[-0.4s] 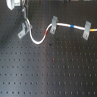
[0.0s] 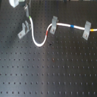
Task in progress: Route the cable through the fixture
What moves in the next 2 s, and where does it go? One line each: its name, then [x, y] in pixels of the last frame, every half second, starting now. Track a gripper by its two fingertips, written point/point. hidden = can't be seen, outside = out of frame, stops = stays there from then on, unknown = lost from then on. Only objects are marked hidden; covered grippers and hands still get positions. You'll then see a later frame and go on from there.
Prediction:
white cable with colored bands: [48, 30] [47, 31] [46, 31] [46, 31] [46, 30]
robot gripper: [28, 17]/[30, 17] [27, 11]/[28, 10] [24, 9]/[27, 8] [23, 8]/[25, 8] [21, 11]/[24, 10]

